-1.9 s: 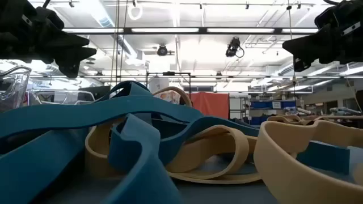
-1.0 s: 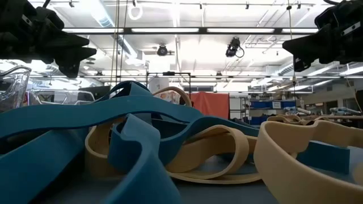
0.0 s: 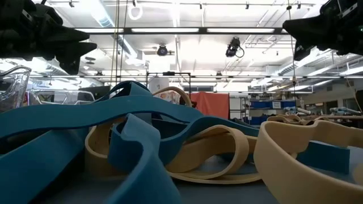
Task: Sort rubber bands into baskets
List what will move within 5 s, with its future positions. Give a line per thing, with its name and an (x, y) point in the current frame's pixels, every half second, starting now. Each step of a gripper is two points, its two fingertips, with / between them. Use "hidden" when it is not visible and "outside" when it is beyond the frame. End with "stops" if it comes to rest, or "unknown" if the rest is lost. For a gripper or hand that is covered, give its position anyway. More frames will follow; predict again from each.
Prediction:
robot's left gripper: (95, 46)/(88, 37) (98, 40)/(92, 32) (110, 65)/(112, 60) (138, 69)/(139, 68) (152, 102)/(153, 102) (148, 125)/(149, 127) (153, 123)/(153, 124) (151, 125)/(151, 127) (146, 127)/(147, 128) (151, 119)/(151, 122) (147, 131)/(147, 133)
robot's right gripper: (283, 25)/(282, 27) (272, 50)/(272, 52) (255, 56)/(258, 61) (247, 66)/(250, 69) (245, 72)/(247, 76) (246, 77)/(248, 80) (244, 72)/(245, 76) (243, 78)/(244, 82) stops

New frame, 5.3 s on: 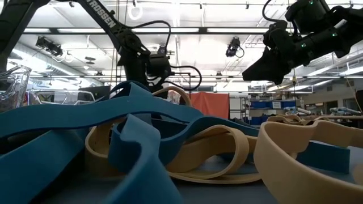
dark green rubber band: hidden hidden hidden (110, 79) (94, 91) hidden hidden hidden hidden hidden hidden
robot's left gripper: (146, 129)/(146, 131) (150, 112)/(150, 113) (143, 78)/(143, 78) (111, 71)/(111, 71) (88, 93)/(89, 94) (101, 95)/(109, 97) (127, 104)/(134, 104) (150, 112)/(153, 115) (153, 122)/(157, 126) (158, 129)/(159, 131) (156, 120)/(157, 120)
robot's right gripper: (242, 76)/(243, 80) (243, 78)/(244, 81) (244, 80)/(245, 82) (243, 79)/(245, 82) (243, 78)/(245, 82) (242, 77)/(244, 82) (246, 84)/(249, 90) (246, 81)/(248, 87) stops

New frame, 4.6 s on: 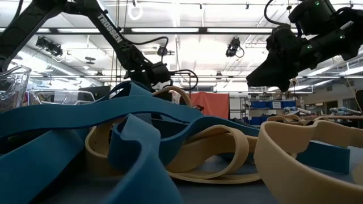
green rubber band: hidden hidden (128, 81) (107, 85) (85, 94) hidden hidden hidden hidden hidden hidden
robot's left gripper: (157, 129)/(158, 131) (156, 115)/(156, 115) (133, 81)/(133, 81) (105, 72)/(106, 72) (79, 90)/(79, 91) (80, 92)/(80, 93) (82, 93)/(88, 95) (112, 88)/(117, 87) (141, 92)/(146, 88) (148, 125)/(154, 125) (148, 133)/(150, 134)

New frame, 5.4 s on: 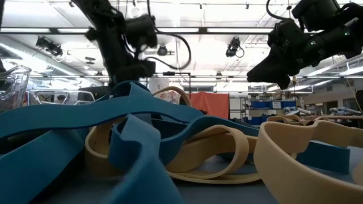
black rubber band: hidden (129, 86) hidden hidden (183, 85) (192, 78) (168, 82) (150, 88) (111, 88) (92, 89) (80, 97)
robot's left gripper: (135, 116)/(135, 116) (126, 84)/(126, 84) (135, 103)/(135, 103) (164, 86)/(164, 86) (179, 73)/(180, 73) (187, 59)/(188, 59) (168, 71)/(168, 71) (145, 78)/(145, 78) (104, 79)/(104, 79) (87, 74)/(88, 74) (77, 89)/(78, 89)
robot's right gripper: (247, 77)/(248, 81) (247, 79)/(248, 83) (248, 81)/(249, 85) (249, 82)/(250, 85) (231, 60)/(231, 66) (196, 59)/(197, 64) (195, 64)/(197, 69) (198, 70)/(199, 74) (199, 72)/(200, 76) (200, 76)/(201, 80) (202, 79)/(203, 83)

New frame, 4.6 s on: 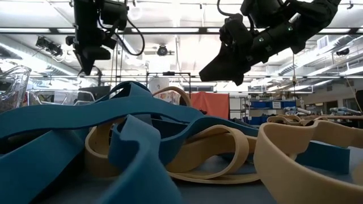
black rubber band: (89, 88) (78, 100) hidden hidden hidden hidden hidden hidden hidden hidden hidden
blue rubber band: (128, 108) (128, 108) (128, 108) (128, 108) (128, 108) (128, 108) (128, 108) (127, 108) (127, 111) (134, 109) (151, 100)
wide blue rubber band: (122, 144) (122, 144) (122, 144) (122, 144) (122, 144) (122, 144) (122, 144) (122, 146) (123, 148) (119, 147) (108, 146)
robot's left gripper: (87, 75)/(87, 76) (77, 89)/(78, 90) (72, 84)/(78, 87) (107, 69)/(111, 66) (131, 80)/(132, 75) (156, 86)/(155, 83) (140, 84)/(136, 78) (114, 81)/(101, 74) (111, 76)/(95, 67) (115, 69)/(101, 57) (134, 58)/(123, 46)
robot's right gripper: (200, 76)/(201, 80) (202, 79)/(203, 83) (214, 94)/(213, 98) (205, 79)/(200, 83) (212, 109)/(204, 112) (188, 118)/(187, 120) (157, 67)/(155, 76) (129, 74)/(126, 89) (140, 76)/(136, 88) (134, 59)/(133, 60) (151, 34)/(151, 34)

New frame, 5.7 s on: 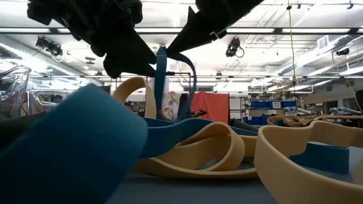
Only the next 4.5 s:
blue rubber band: (174, 86) (179, 86) (181, 85) (180, 85) (177, 84) (174, 84) (110, 91) (86, 88) (74, 96) (72, 101)
robot's left gripper: (155, 74)/(156, 62) (158, 77)/(161, 64) (161, 80)/(165, 68) (164, 82)/(168, 74) (166, 78)/(166, 77) (163, 76)/(163, 76) (123, 66)/(123, 66) (94, 63)/(94, 63) (80, 77)/(80, 77) (74, 81)/(78, 81)
robot's right gripper: (170, 53)/(170, 53) (177, 57)/(177, 57) (180, 57)/(180, 57) (179, 55)/(179, 55) (178, 53)/(178, 53) (177, 54)/(178, 53) (180, 64)/(183, 64) (181, 74)/(184, 75) (179, 73)/(182, 75) (176, 71)/(179, 73)

